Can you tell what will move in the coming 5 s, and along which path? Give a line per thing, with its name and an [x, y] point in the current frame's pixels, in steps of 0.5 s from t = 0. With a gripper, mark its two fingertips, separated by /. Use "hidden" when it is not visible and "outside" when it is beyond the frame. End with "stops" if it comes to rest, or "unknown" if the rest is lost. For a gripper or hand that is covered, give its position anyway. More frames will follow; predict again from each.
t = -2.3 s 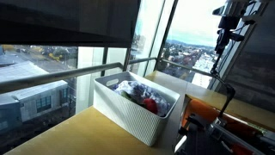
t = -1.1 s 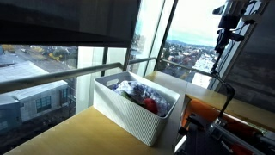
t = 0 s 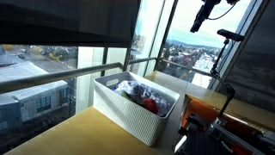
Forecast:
purple checkered shirt: [142, 96] [142, 96] [142, 96] [142, 96] [144, 96] [147, 95] [151, 95] [161, 73] [171, 52] [179, 34] [165, 54]
gripper: [192, 32]/[194, 32] [159, 38]/[155, 38] [145, 64]/[138, 68] [146, 81]/[140, 86] [147, 93]/[140, 100] [151, 93]/[148, 96] [160, 89]/[159, 90] [164, 63]/[164, 64] [171, 16]/[172, 16] outside outside

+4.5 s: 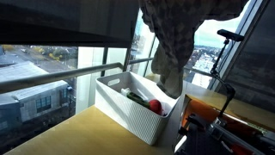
purple checkered shirt: [180, 32] [166, 52] [153, 74] [145, 96] [132, 112] [112, 119] [92, 126] [83, 130] [81, 133] [80, 137] [80, 137]
gripper: outside outside outside [155, 52]/[156, 53] [140, 70]/[141, 72] [100, 69]/[98, 71] [91, 90]/[89, 93] [95, 103]/[92, 106] [116, 83]/[110, 92] [143, 60]/[135, 64] [144, 78]/[136, 84]

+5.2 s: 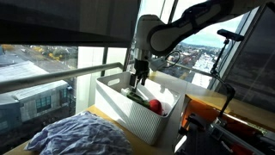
white knit cloth: [131, 97] [133, 100] [134, 100] [139, 96] [145, 80] [152, 58] [160, 43] [160, 79] [135, 113] [119, 137] [118, 145]
peach cloth: hidden hidden hidden [125, 92] [130, 75] [133, 49] [129, 26] [100, 58] [78, 106] [77, 138] [98, 144]
gripper: [143, 85]/[135, 91] [138, 102]/[129, 110] [136, 106]/[131, 111] [140, 100]/[140, 100] [149, 78]/[149, 78] [156, 43]/[156, 43] [165, 16]/[165, 16] [172, 30]/[172, 30] [126, 86]/[126, 86] [119, 119]/[116, 123] [133, 69]/[126, 75]

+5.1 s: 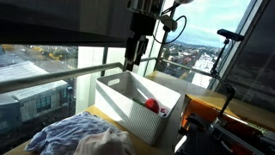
red plush flower with green stem: [146, 105] [146, 105] [146, 105] [147, 110] [147, 112] [149, 107] [151, 97] [137, 104] [121, 114] [113, 119] hidden
pink cloth: [158, 113] [158, 113] [158, 113] [157, 112] [155, 111] [153, 108] [153, 99] [159, 68] [165, 33] [168, 15] hidden
dark teal garment: hidden hidden hidden hidden hidden [151, 112] [155, 105] [153, 85] [150, 63] [139, 56] [120, 66]
gripper: [136, 66]/[129, 71] [147, 77]/[140, 84] [151, 95]/[145, 104] [154, 107]/[148, 116] [154, 113]/[149, 121] [155, 111]/[152, 113] [156, 100]/[156, 100] [156, 77]/[156, 77] [154, 47]/[154, 47] outside outside

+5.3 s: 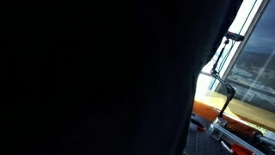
pink cloth: hidden hidden hidden [114, 63] [121, 91] [138, 118] [145, 127] stops
dark teal garment: [107, 73] [110, 89] [112, 104] [114, 119] [116, 130] [120, 136] stops
gripper: outside outside [126, 21]/[126, 21] [112, 66]/[112, 66] [120, 87]/[120, 87] [135, 105]/[134, 113] [136, 73]/[131, 82] [126, 63]/[116, 68] [121, 80]/[111, 86] [126, 87]/[116, 92] [128, 98]/[118, 104]

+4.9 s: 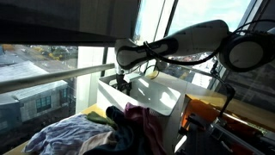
small whitish cloth item: hidden hidden hidden hidden [120, 88] [119, 77] [122, 71] [127, 69] [160, 88] [208, 116] [256, 144]
gripper: [128, 96]/[118, 101] [127, 100]/[118, 105] [124, 102]/[121, 103] [123, 102]/[122, 103] [124, 91]/[123, 92] [126, 74]/[125, 74] [125, 68]/[124, 68] [131, 67]/[131, 68] [157, 88]/[158, 89] [213, 142]/[216, 146] outside

